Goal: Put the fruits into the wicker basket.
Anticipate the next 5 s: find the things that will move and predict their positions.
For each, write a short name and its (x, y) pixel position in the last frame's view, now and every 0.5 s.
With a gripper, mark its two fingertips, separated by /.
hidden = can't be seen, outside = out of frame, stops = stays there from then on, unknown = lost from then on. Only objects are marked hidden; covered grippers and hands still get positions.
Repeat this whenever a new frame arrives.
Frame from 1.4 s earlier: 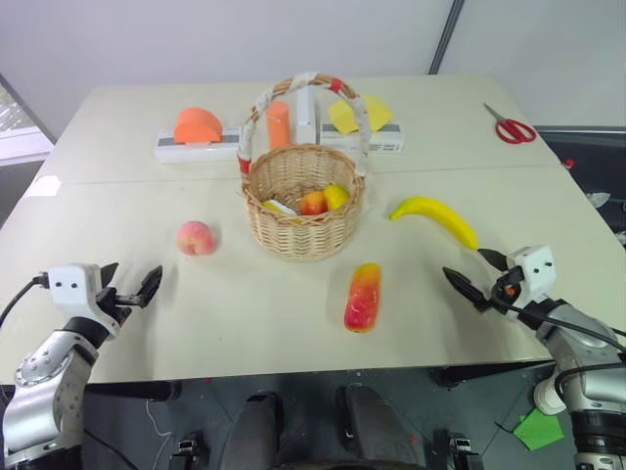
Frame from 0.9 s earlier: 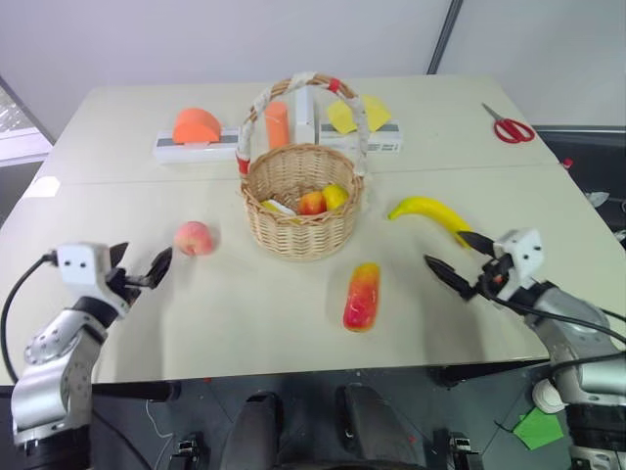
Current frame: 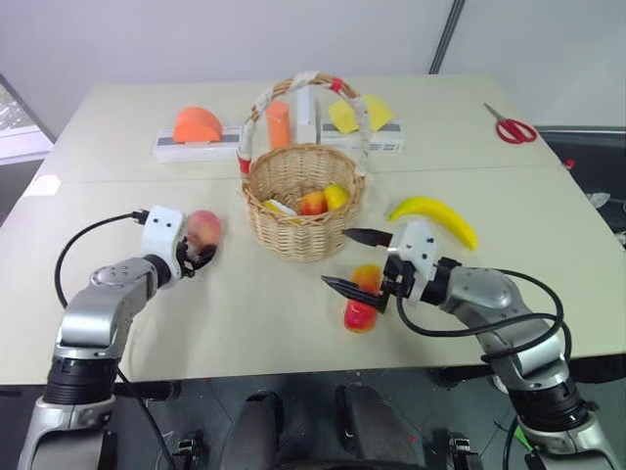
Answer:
pink peach: (202, 229) (210, 209) (211, 202) (225, 203) (232, 204) (234, 203) (221, 199) (227, 192) (304, 204) (325, 215) (327, 217)
left gripper: (189, 227)/(215, 247) (178, 227)/(213, 237) (175, 211)/(215, 222) (187, 191)/(224, 201) (211, 190)/(243, 199) (221, 192)/(251, 202) (208, 191)/(238, 202) (210, 176)/(244, 188) (282, 159)/(314, 186) (292, 183)/(316, 222) (286, 217)/(305, 259)
right gripper: (321, 276)/(341, 231) (316, 277)/(336, 231) (314, 276)/(334, 230) (312, 274)/(333, 228) (311, 271)/(331, 225) (309, 270)/(331, 222) (310, 267)/(331, 218) (328, 258)/(351, 214) (365, 253)/(391, 221) (367, 287)/(393, 274) (361, 289)/(385, 284)

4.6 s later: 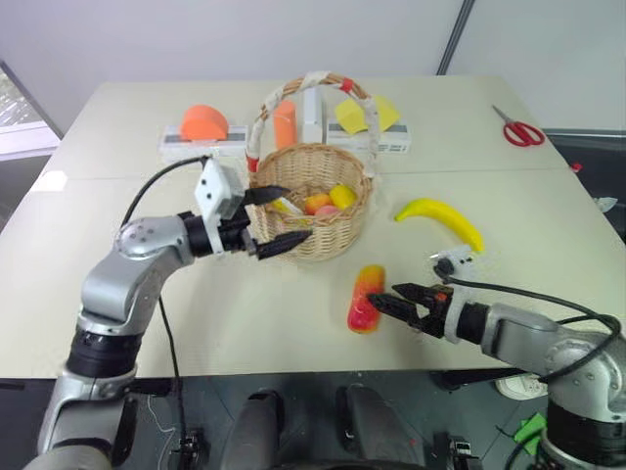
red and yellow mango: (364, 298) (370, 295) (335, 194) (310, 160) (303, 181) (303, 181) (303, 181) (303, 181) (303, 181) (302, 179) (344, 174)
yellow banana: (439, 216) (439, 216) hidden (439, 216) (439, 216) (421, 202) (403, 188) (292, 150) (312, 181) (307, 180) (349, 173)
wicker basket: (306, 183) (306, 183) (306, 183) (306, 183) (306, 183) (306, 183) (306, 183) (306, 183) (306, 183) (307, 180) (351, 170)
left gripper: (291, 190)/(313, 231) (285, 223)/(303, 265) (246, 217)/(271, 251) (254, 210)/(283, 243) (307, 227)/(331, 267) (286, 214)/(312, 253) (265, 201)/(293, 238) (242, 207)/(271, 238) (248, 207)/(279, 238) (256, 204)/(286, 236) (261, 207)/(291, 238)
right gripper: (366, 296)/(391, 287) (360, 288)/(383, 283) (324, 202)/(347, 177) (291, 165)/(324, 149) (411, 228)/(443, 198) (413, 214)/(439, 194) (415, 201)/(434, 190) (309, 165)/(328, 154) (341, 206)/(361, 174) (351, 162)/(370, 155) (398, 154)/(416, 150)

